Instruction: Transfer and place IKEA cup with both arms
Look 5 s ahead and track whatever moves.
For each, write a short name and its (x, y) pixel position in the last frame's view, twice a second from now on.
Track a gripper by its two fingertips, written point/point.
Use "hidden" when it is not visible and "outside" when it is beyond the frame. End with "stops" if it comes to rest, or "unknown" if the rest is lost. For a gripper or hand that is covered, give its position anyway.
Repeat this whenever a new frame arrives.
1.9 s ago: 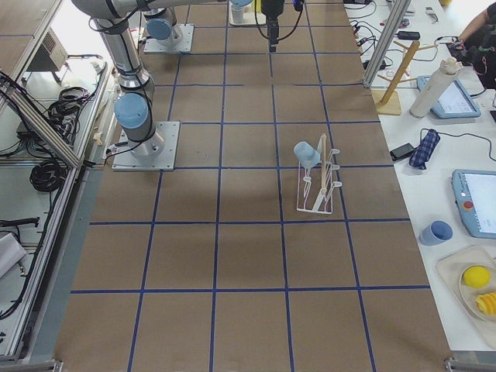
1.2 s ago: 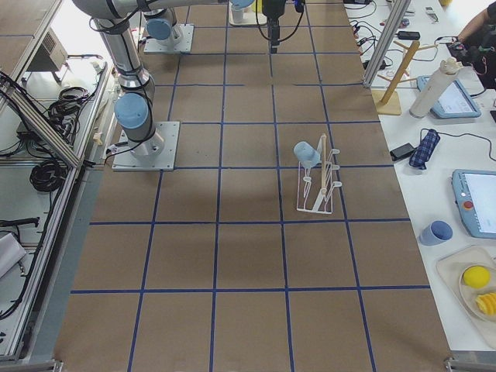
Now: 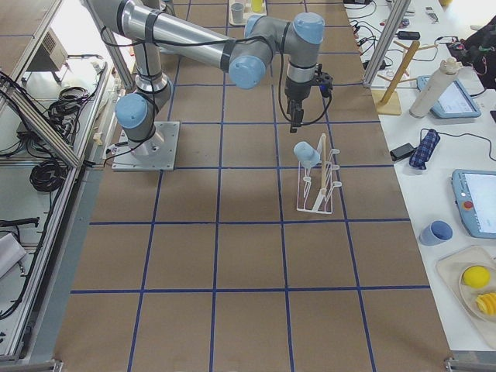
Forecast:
light blue cup: (307, 154) (307, 154) (307, 154) (307, 154) (307, 155) (308, 155) (306, 149) (297, 124) (291, 106) hidden hidden
robot's right gripper: (290, 114)/(293, 131) (295, 127)/(299, 143) (297, 136)/(301, 152) (297, 141)/(301, 157) (298, 143)/(301, 159) (299, 146)/(302, 158) (301, 144)/(304, 155) (295, 118)/(298, 129) (274, 90)/(277, 101) (263, 74)/(264, 88) (258, 63)/(253, 79)

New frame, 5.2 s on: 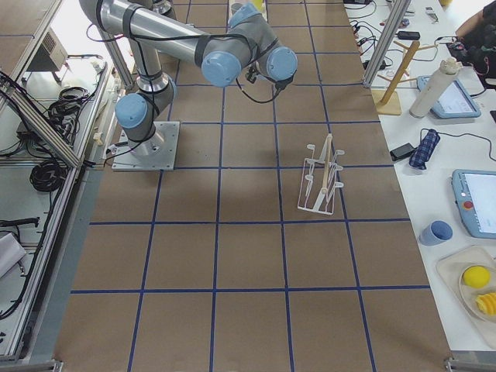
robot's left gripper: outside outside (266, 1)/outside (265, 3)/outside (265, 4)/outside (266, 6)/outside (267, 6)/outside outside outside (269, 1)/outside (271, 9)/(271, 8)
robot's right gripper: (260, 54)/(250, 68) (268, 46)/(253, 55) (272, 34)/(255, 39) (274, 23)/(257, 26) (273, 10)/(256, 14) outside/(258, 4) outside/(259, 3) outside/(257, 3) outside/(263, 3) (273, 0)/(256, 20) (260, 31)/(251, 53)

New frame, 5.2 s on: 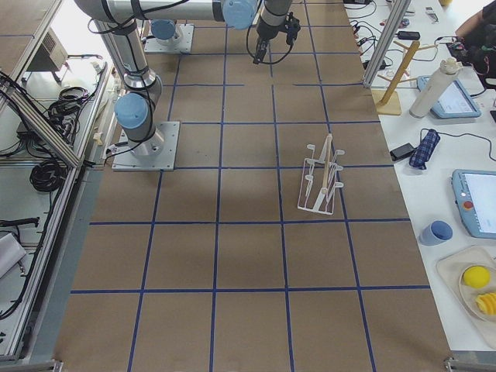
robot's left gripper: (272, 9)/(272, 9) (264, 7)/(264, 7) outside outside (259, 6)/(259, 6) (258, 9)/(258, 9) (257, 11)/(257, 12) (257, 8)/(257, 12) outside outside outside
robot's right gripper: (259, 43)/(255, 62) (270, 54)/(270, 69) (282, 55)/(283, 70) (279, 48)/(281, 62) stops

